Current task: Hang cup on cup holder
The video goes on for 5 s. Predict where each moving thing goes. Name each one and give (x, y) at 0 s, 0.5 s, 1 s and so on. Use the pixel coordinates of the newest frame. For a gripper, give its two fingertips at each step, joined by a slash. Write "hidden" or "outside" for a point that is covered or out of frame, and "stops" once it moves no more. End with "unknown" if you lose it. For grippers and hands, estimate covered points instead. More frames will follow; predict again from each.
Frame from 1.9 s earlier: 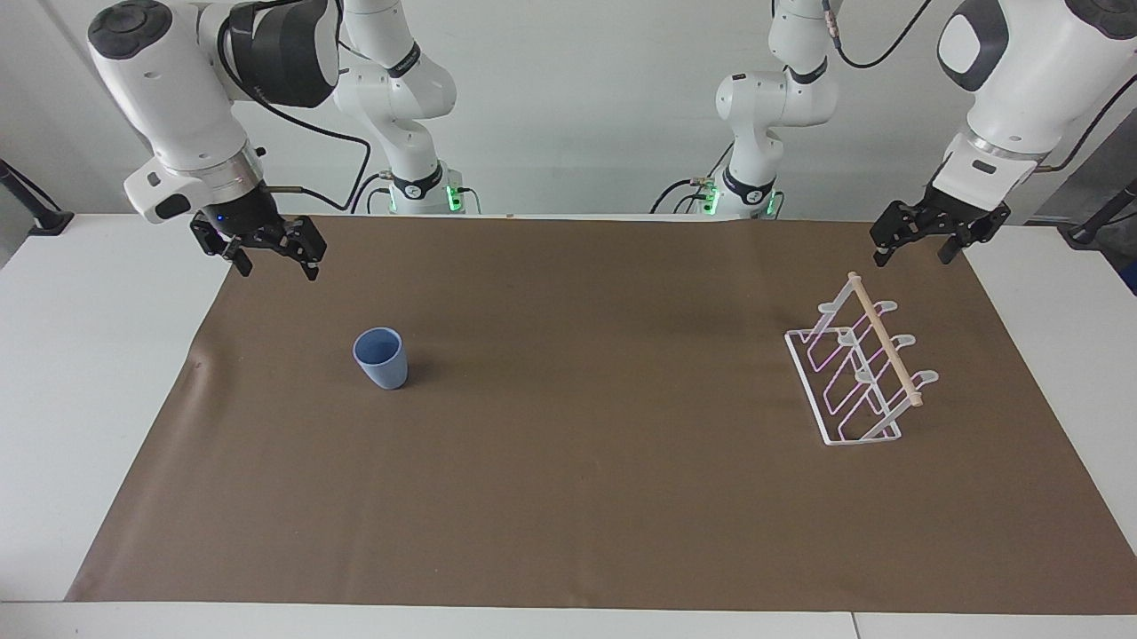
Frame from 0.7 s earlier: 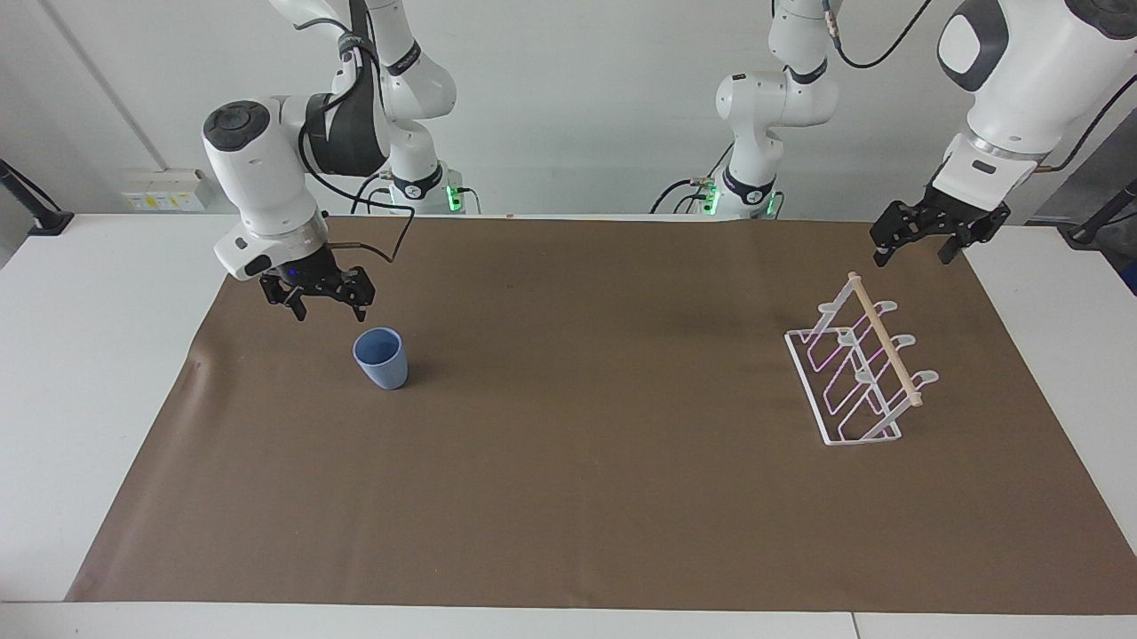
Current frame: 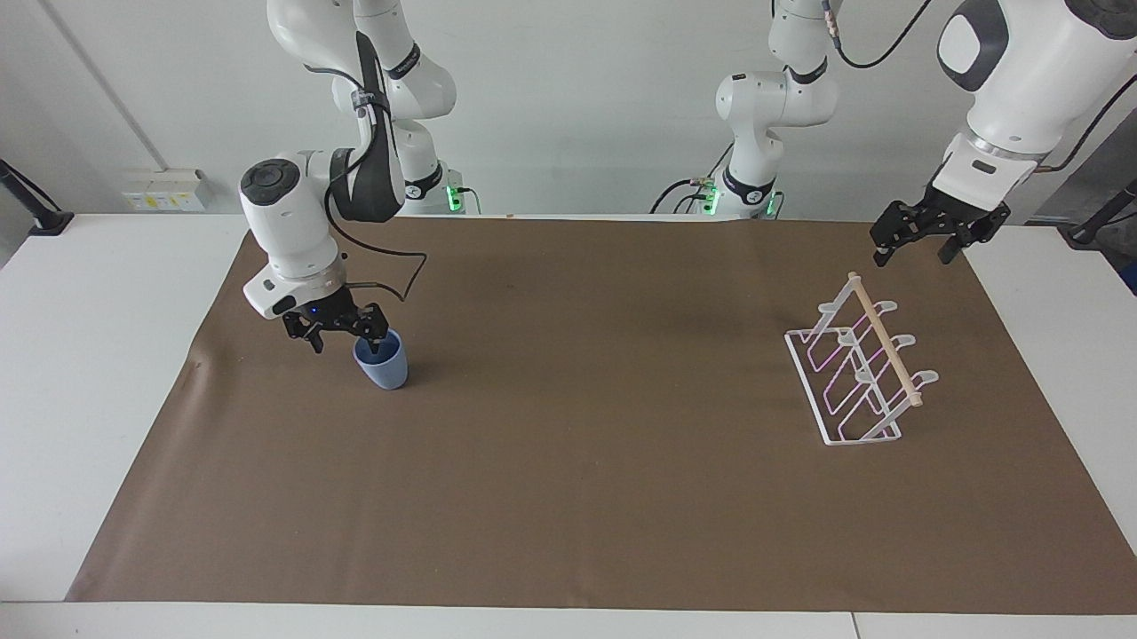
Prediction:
blue cup: (380, 359) (380, 359) (380, 359) (381, 359) (386, 360) (392, 354) (427, 331) (488, 295) (581, 266) (668, 247) (708, 233)
robot's left gripper: (883, 262)/(943, 258) (883, 262)/(943, 258) (883, 262)/(943, 258) (883, 262)/(943, 258) (883, 262)/(943, 258) (883, 262)/(943, 258) (882, 261)/(941, 258) (869, 260)/(929, 259) (828, 252)/(879, 257) (782, 240)/(809, 233) (810, 248)/(795, 218)
robot's right gripper: (323, 350)/(374, 350) (329, 353)/(379, 356) (331, 352)/(379, 356) (360, 357)/(377, 360) (368, 358)/(370, 358) (369, 357)/(371, 357) (401, 345)/(403, 345) (464, 309)/(466, 308) (568, 284)/(569, 283) (658, 263)/(660, 261) (695, 250)/(696, 248)

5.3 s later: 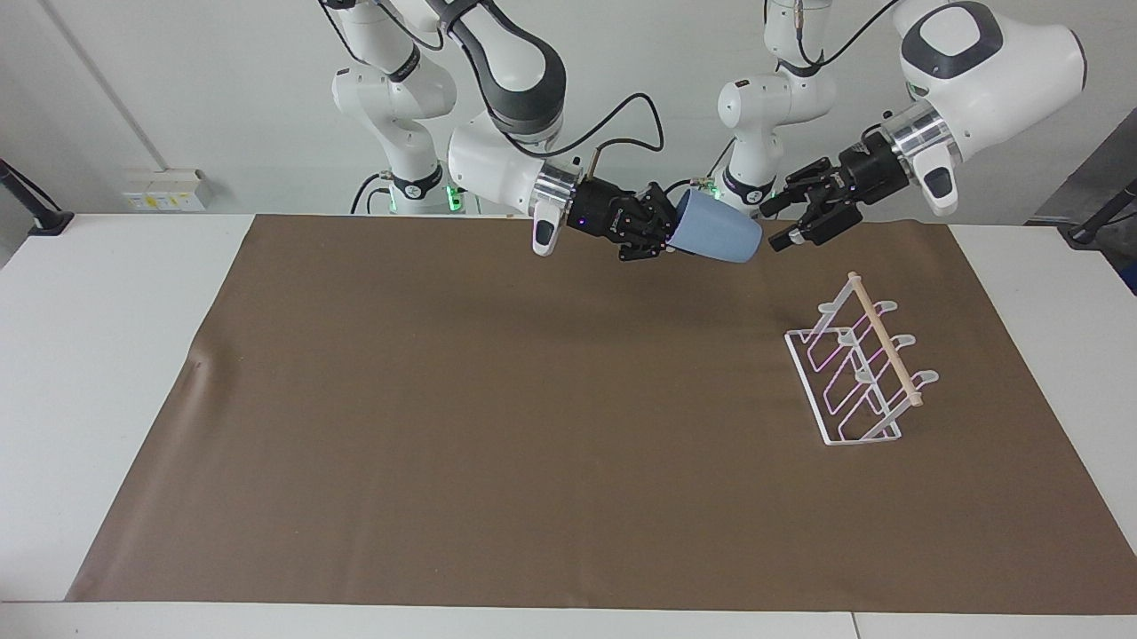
blue cup: (716, 229) (725, 224) (725, 227) (725, 227) (725, 227) (723, 226) (730, 234) (767, 256) (798, 268) (809, 271) (849, 298)
robot's left gripper: (773, 244)/(764, 213) (751, 246)/(742, 215) (751, 252)/(742, 221) (744, 255)/(738, 225) (742, 253)/(737, 231) (739, 252)/(735, 230) (741, 254)/(738, 233) (775, 276)/(780, 259) (819, 291)/(839, 271) (799, 284)/(829, 262) (853, 305)/(883, 283)
robot's right gripper: (698, 247)/(699, 245) (708, 244)/(709, 242) (708, 246)/(709, 244) (708, 246)/(709, 244) (708, 246)/(709, 244) (704, 252)/(711, 242) (683, 265)/(709, 227) (646, 297)/(687, 252) (585, 342)/(628, 296) (506, 366)/(542, 320) (421, 336)/(472, 301)

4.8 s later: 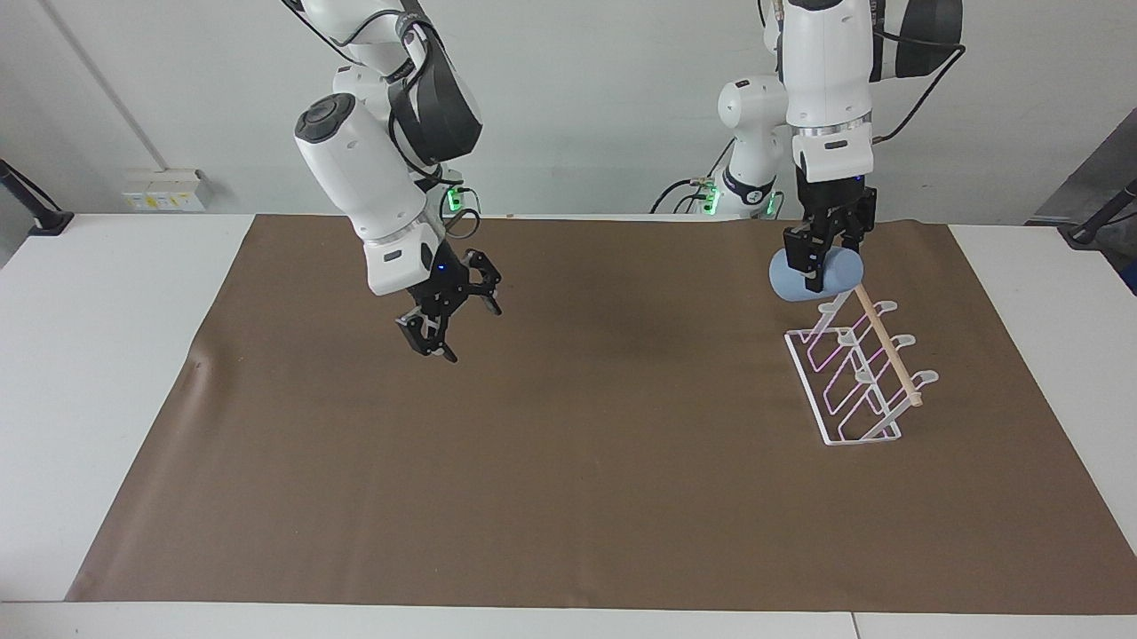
blue cup: (815, 273) (894, 330) (901, 365) (899, 374) (892, 376) (885, 378) (844, 392) stops
robot's left gripper: (818, 288)/(850, 266) (902, 343)/(931, 321) (911, 384)/(942, 363) (906, 392)/(938, 371) (895, 394)/(927, 373) (889, 395)/(921, 374) (883, 394)/(925, 367) (863, 390)/(909, 364) (853, 377)/(898, 351) (873, 331)/(929, 312) (861, 265)/(925, 257)
robot's right gripper: (454, 358)/(495, 315) (362, 307)/(422, 284) (293, 266)/(355, 265) (257, 272)/(316, 277) (246, 271)/(304, 278) (230, 249)/(291, 255) stops

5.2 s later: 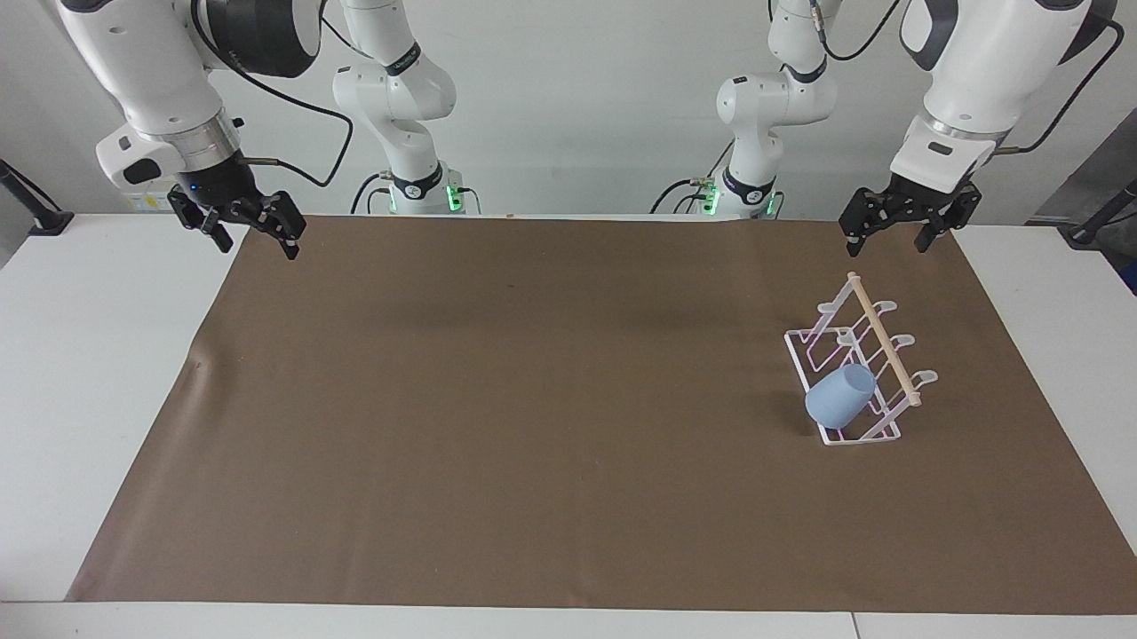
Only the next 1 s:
robot's left gripper: (856, 252)/(920, 247) (874, 236)/(936, 237) (871, 233)/(935, 236)

